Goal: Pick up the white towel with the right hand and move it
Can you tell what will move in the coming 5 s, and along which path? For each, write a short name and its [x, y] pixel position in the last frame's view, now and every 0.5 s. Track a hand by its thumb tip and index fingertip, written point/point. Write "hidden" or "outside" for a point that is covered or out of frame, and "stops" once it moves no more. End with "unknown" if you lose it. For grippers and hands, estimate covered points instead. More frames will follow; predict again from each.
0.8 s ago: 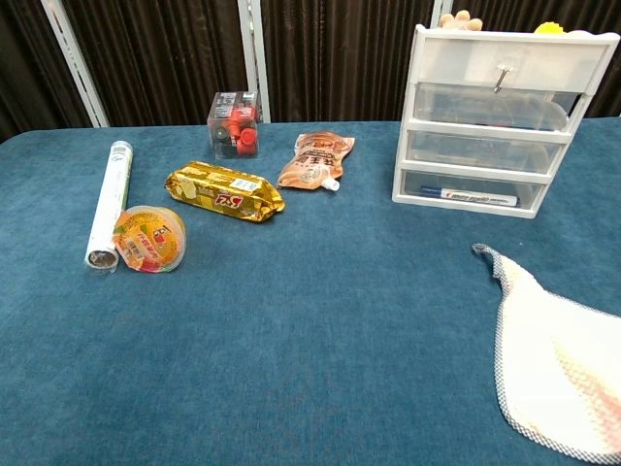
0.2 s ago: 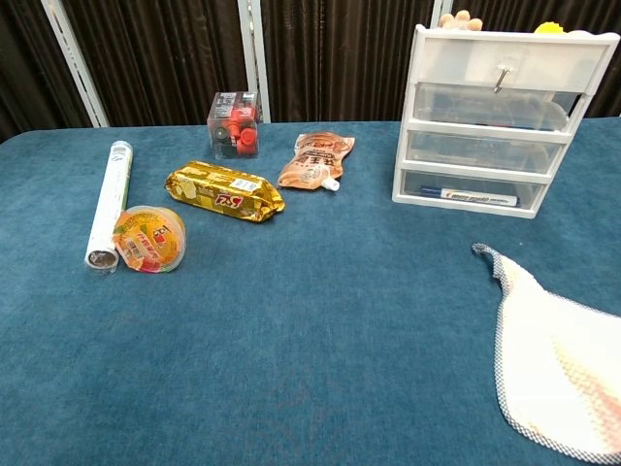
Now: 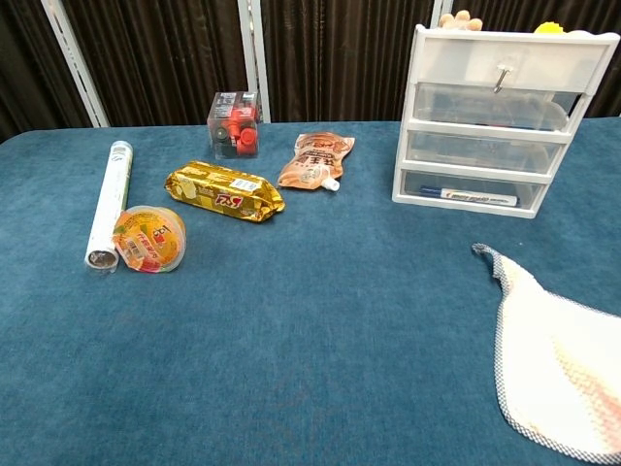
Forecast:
white towel with checkered trim: [565, 365] [565, 365] [565, 365] [565, 365] [569, 378] [568, 377] [564, 356] [537, 278] [539, 194] [539, 134] [542, 98]
right robot hand: outside [619, 374]/[608, 231] [599, 414]/[557, 271] [578, 443]/[512, 306] [562, 411]/[541, 341] [545, 372]/[572, 350] [526, 306]/[578, 302] [515, 192]/[572, 196] [526, 97]/[582, 100] [534, 27]/[586, 28] outside

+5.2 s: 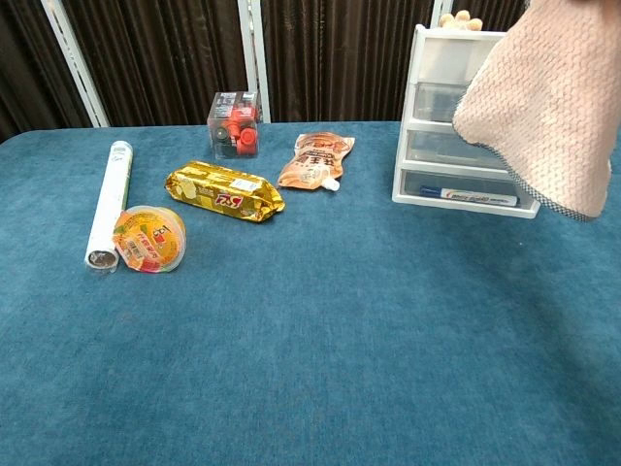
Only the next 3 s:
white towel with checkered trim: [545, 88] [553, 95] [551, 105] [549, 119] [534, 161] [482, 219] [479, 218]
right robot hand: outside [565, 0]/[606, 0] [558, 0]/[603, 1] [559, 9]/[602, 14] [550, 75]/[587, 57] [524, 186]/[531, 77] outside

